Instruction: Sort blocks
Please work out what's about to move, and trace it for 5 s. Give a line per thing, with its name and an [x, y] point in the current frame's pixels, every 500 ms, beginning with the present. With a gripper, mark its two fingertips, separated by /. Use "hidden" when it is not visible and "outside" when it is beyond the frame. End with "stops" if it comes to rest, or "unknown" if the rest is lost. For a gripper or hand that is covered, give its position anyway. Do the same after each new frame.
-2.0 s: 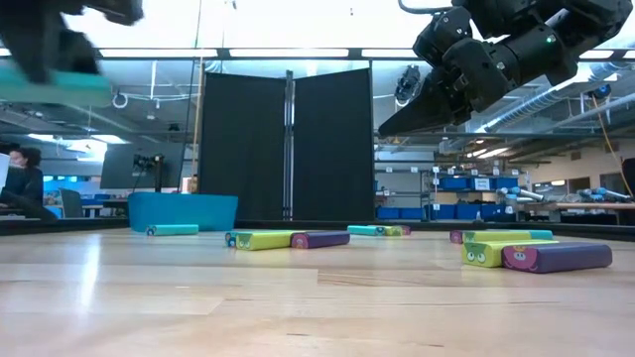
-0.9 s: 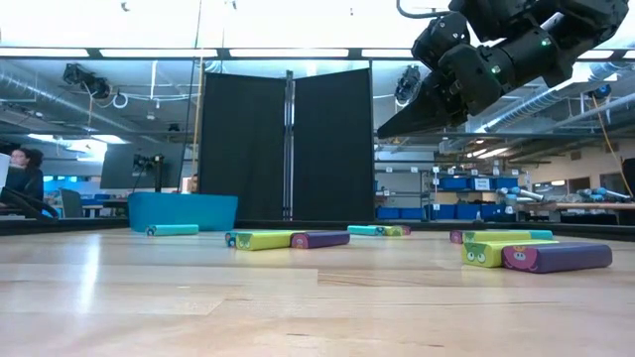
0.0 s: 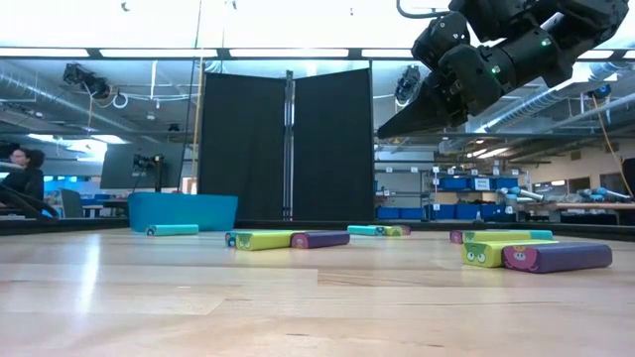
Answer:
purple block: [400, 230] [400, 230] [400, 230] [400, 230] [400, 230] [400, 230] [400, 230] [404, 230] [408, 225] [417, 194] [491, 130]
robot's left gripper: outside outside outside [21, 121]/[20, 120] [192, 119]/[191, 119] [249, 103]/[249, 103] [253, 107]/[253, 107] stops
robot's right gripper: [380, 135]/[380, 135] [380, 135]/[380, 135] [380, 135]/[380, 135] [380, 137]/[380, 138] [393, 164]/[396, 166] [403, 171]/[418, 176] [391, 193]/[409, 194] [395, 225]/[415, 224] [399, 231]/[412, 230] [402, 194]/[409, 194] [481, 120]/[483, 123]

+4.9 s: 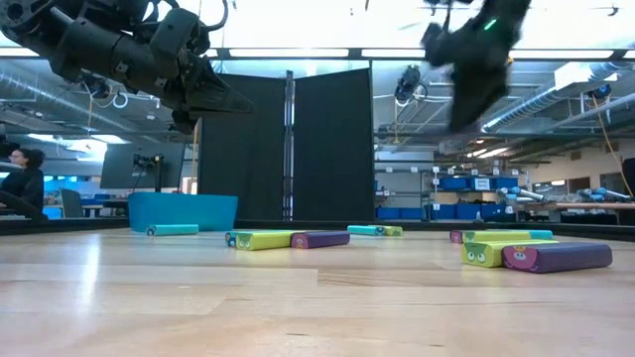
purple block: [457, 144] [591, 89] hidden hidden hidden hidden hidden hidden hidden hidden hidden
robot's left gripper: [252, 109]/[252, 109] [252, 110]/[252, 110] [247, 121]/[247, 120] [248, 120]/[248, 119] [248, 120]/[248, 120] [247, 120]/[247, 120] [247, 121]/[247, 121] [245, 124]/[245, 124] [240, 130]/[240, 129] stops
robot's right gripper: [454, 132]/[459, 135] outside outside outside outside outside outside [620, 105]/[615, 106] [549, 195]/[544, 194] [523, 207]/[521, 206] [521, 226]/[513, 222]

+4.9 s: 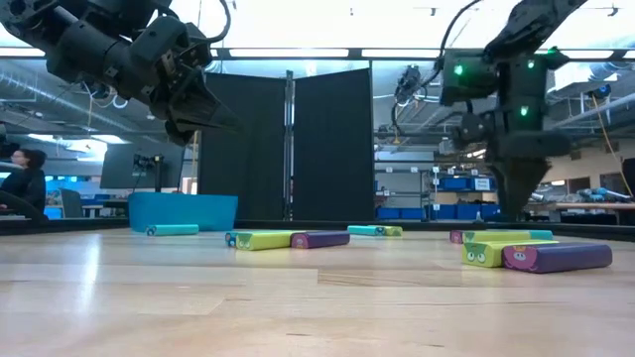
teal block: [521, 237] [520, 230] [466, 194] hidden hidden hidden hidden hidden hidden hidden [355, 12]
robot's left gripper: [241, 127]/[241, 127] [241, 128]/[241, 127] [251, 103]/[251, 103] [280, 61]/[279, 55] [339, 15]/outside outside outside outside outside outside [365, 30]/[359, 22]
robot's right gripper: [513, 217]/[507, 214] [524, 241]/[517, 237] [463, 199]/[462, 198] [353, 32]/[352, 37] outside outside outside outside outside outside [400, 9]/[397, 25]

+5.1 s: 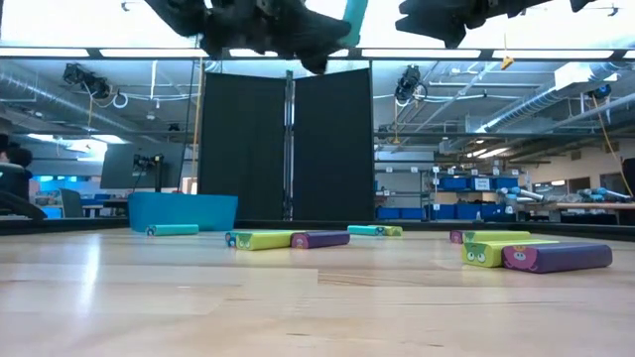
teal block: [355, 12] [268, 15] [153, 43] hidden hidden hidden hidden hidden hidden hidden hidden
robot's left gripper: [354, 36]/[348, 29] [266, 48]/[255, 41] [144, 68]/[124, 57] outside outside outside outside outside [30, 98]/[29, 98] [123, 100]/[122, 99] [168, 83]/[168, 83]
robot's right gripper: [400, 11]/[396, 27] [399, 30]/[395, 45] [373, 82]/[372, 87] [365, 88]/[365, 89] [364, 89]/[364, 90] [364, 91]/[364, 92] [364, 90]/[364, 91] [364, 90]/[364, 91] [370, 93]/[369, 94] [399, 123]/[397, 126] [443, 134]/[434, 144]

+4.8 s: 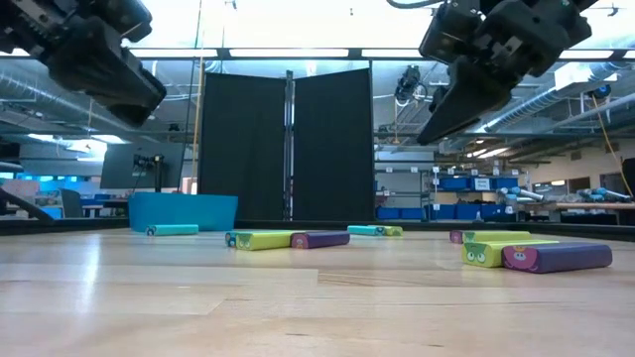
purple block: [320, 239] [320, 239] [320, 239] [320, 239] [320, 239] [326, 238] [380, 171] [541, 116] hidden hidden hidden
teal block: [253, 238] [253, 238] [253, 238] [253, 238] [253, 238] [246, 238] [241, 238] stops
robot's left gripper: [154, 98]/[154, 98] [176, 104]/[176, 104] [190, 108]/[190, 107] [185, 105]/[185, 105] [185, 105]/[185, 105] [185, 106]/[184, 106] [192, 103]/[192, 103] [215, 107]/[215, 107] [232, 95]/[232, 95] stops
robot's right gripper: [425, 137]/[420, 143] [437, 120]/[425, 132] [372, 134]/[365, 140] [353, 191]/[337, 189] [342, 230]/[322, 224] [345, 248]/[331, 245] [385, 187]/[375, 190] [602, 94]/[578, 107] outside outside outside

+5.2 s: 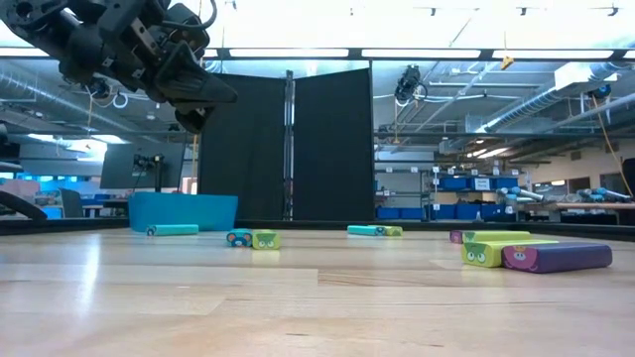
teal block: [173, 230] [173, 230] [173, 230] [173, 230] [173, 230] [173, 230] [175, 230] [190, 167] hidden hidden hidden
robot's left gripper: [235, 98]/[234, 97] [235, 99]/[235, 99] [237, 122]/[237, 121] [220, 160]/[220, 159] [175, 195]/[183, 195] [163, 222]/[175, 226] [164, 236]/[173, 238] [194, 200]/[195, 200] [67, 57]/[41, 38] outside outside
robot's right gripper: outside outside outside [490, 122]/[489, 123] [436, 136]/[435, 136] [422, 127]/[421, 127] [414, 123]/[413, 124] [413, 126]/[412, 126] [413, 123]/[412, 124] [401, 112]/[400, 112] [396, 108]/[396, 108]

